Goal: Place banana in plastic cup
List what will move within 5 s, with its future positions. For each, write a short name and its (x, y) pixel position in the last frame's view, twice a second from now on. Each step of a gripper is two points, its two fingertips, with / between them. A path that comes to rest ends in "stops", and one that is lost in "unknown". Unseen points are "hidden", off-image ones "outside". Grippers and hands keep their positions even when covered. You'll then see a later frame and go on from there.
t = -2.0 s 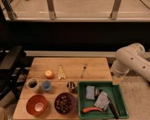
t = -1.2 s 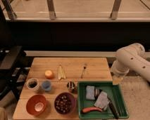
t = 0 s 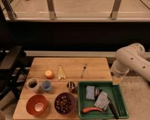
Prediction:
robot's right gripper: (115, 85)/(112, 71) (115, 85)/(112, 71) (114, 84)/(105, 70) (104, 84)/(91, 75) (103, 85)/(89, 77) (91, 77)/(77, 71) (81, 70)/(68, 67) (79, 68)/(66, 65) (77, 67)/(65, 64) (74, 65)/(62, 63) (71, 67)/(60, 65)

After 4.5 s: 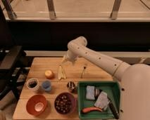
yellow banana peel: (62, 73) (62, 73) (62, 73) (62, 73) (61, 73) (60, 73) (60, 71) (58, 70) (53, 74) (50, 76) (46, 80)
robot's right gripper: (74, 65)/(62, 63) (71, 67)/(60, 65) (68, 67)/(58, 66) (66, 69)/(56, 68) (64, 70)/(56, 69) (61, 69)/(60, 68) (61, 64)/(60, 64) (61, 63)/(60, 63) (55, 68)/(54, 67) (51, 70)/(50, 70) (49, 72)/(48, 72)

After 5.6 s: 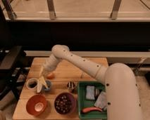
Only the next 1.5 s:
yellow banana peel: (42, 84) (43, 87) (43, 87) (43, 88)
robot's right gripper: (46, 78)/(39, 76) (50, 82)/(38, 78) (49, 83)/(38, 79) (57, 76)/(45, 73)

